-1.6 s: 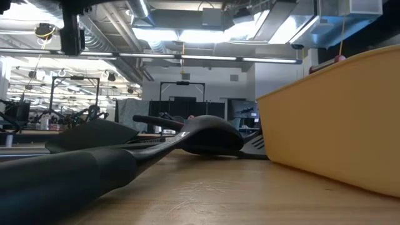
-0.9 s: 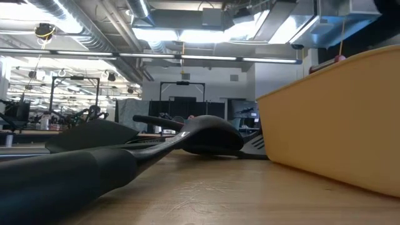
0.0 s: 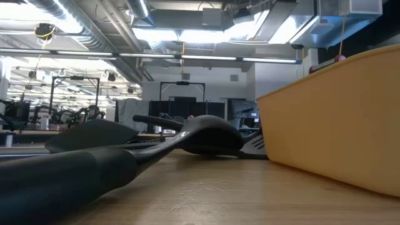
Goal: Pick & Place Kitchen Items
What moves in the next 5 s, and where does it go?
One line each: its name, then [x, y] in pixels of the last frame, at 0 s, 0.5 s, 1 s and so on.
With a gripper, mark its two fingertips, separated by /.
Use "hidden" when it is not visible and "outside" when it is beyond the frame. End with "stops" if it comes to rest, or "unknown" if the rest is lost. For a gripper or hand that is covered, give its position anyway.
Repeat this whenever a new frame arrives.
robot's left gripper: outside outside outside outside [81, 38]/[71, 14] [45, 90]/[40, 86] [45, 70]/[40, 40] [59, 62]/[56, 30] [71, 62]/[70, 33] [77, 66]/[79, 41] [48, 102]/[54, 92]

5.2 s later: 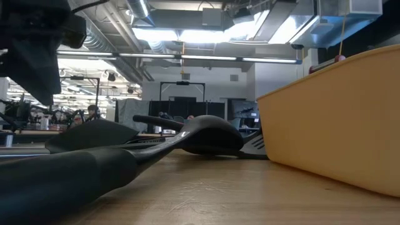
robot's left gripper: [51, 106]/[58, 95] [69, 100]/[79, 81] [65, 102]/[72, 84] [74, 122]/[86, 100] [63, 70]/[71, 36] outside outside outside [120, 90]/[128, 60] [137, 93]/[143, 58] [164, 140]/[168, 125]

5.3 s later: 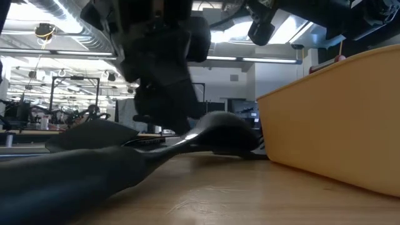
black serving spoon: [129, 163] [131, 164] [134, 164] [135, 164] [127, 140] [141, 72] [175, 18] hidden hidden hidden hidden
yellow plastic bin: [338, 122] [338, 122] [338, 122] [339, 122] [348, 122] [353, 121] stops
robot's left gripper: [184, 135]/[191, 116] [192, 135]/[203, 118] [200, 134]/[213, 118] [211, 160]/[227, 143] [217, 135]/[219, 133] [202, 67]/[202, 67] outside outside outside outside outside

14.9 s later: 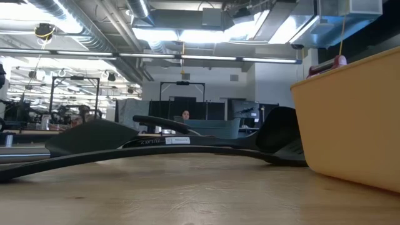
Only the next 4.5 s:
black serving spoon: hidden hidden hidden hidden hidden [264, 24] [277, 23] [298, 21] [298, 23] [299, 25]
robot's left gripper: outside outside outside outside outside [230, 32]/[230, 31] [280, 32]/[280, 32] [283, 33]/[283, 32] [280, 39]/[280, 38] [279, 38]/[279, 37]

